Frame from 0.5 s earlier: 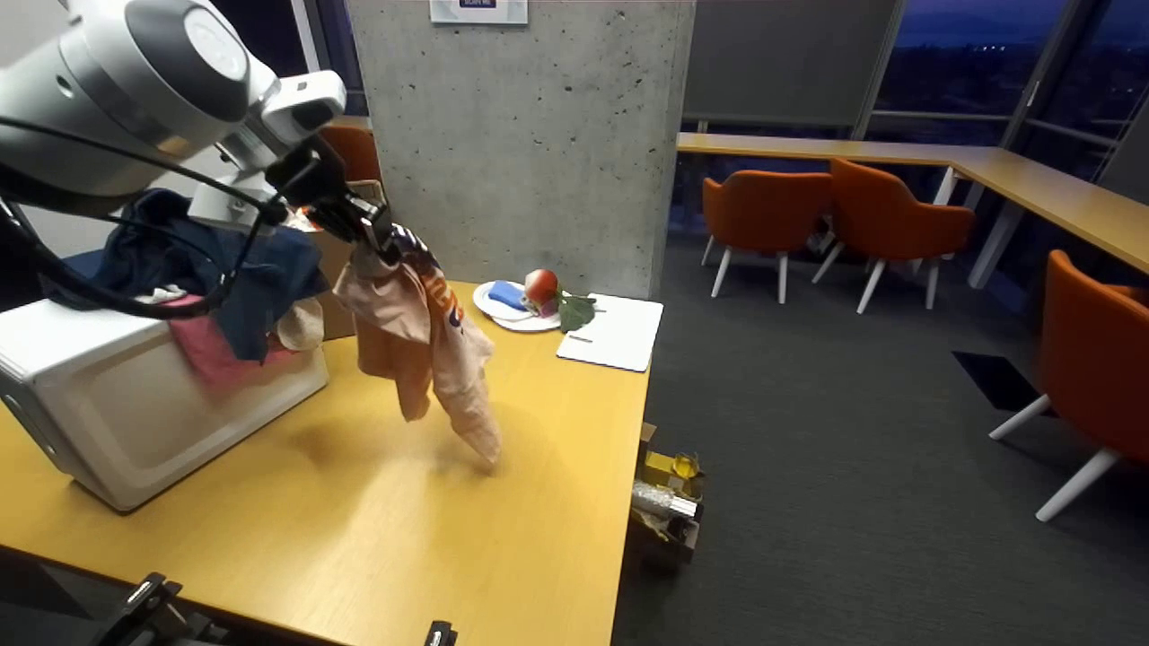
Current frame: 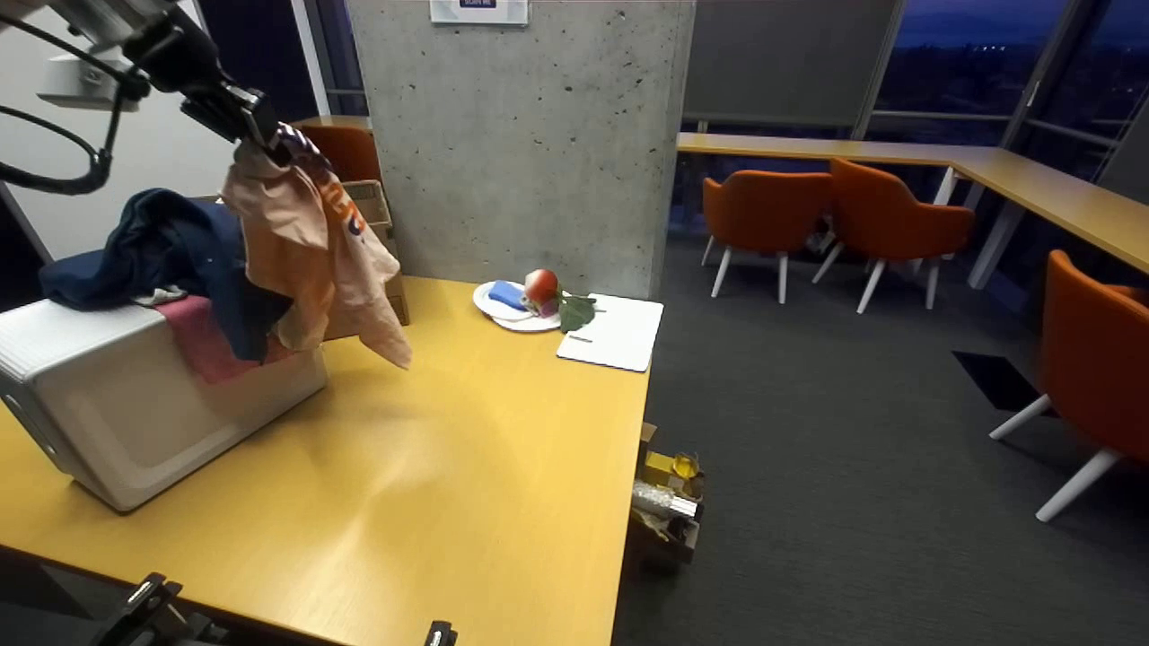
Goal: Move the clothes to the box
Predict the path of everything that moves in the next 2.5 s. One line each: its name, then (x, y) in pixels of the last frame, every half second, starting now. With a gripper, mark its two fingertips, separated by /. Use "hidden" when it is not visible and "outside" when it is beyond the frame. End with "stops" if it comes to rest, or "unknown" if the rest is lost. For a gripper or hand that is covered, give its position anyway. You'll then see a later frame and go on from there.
peach garment with orange and navy print: (311, 244) (264, 231) (228, 224) (223, 235) stops
gripper: (285, 158)/(281, 158) (180, 122)/(176, 122) (149, 163)/(145, 162) (128, 200)/(122, 200) (119, 146)/(80, 144) (119, 80)/(60, 75)

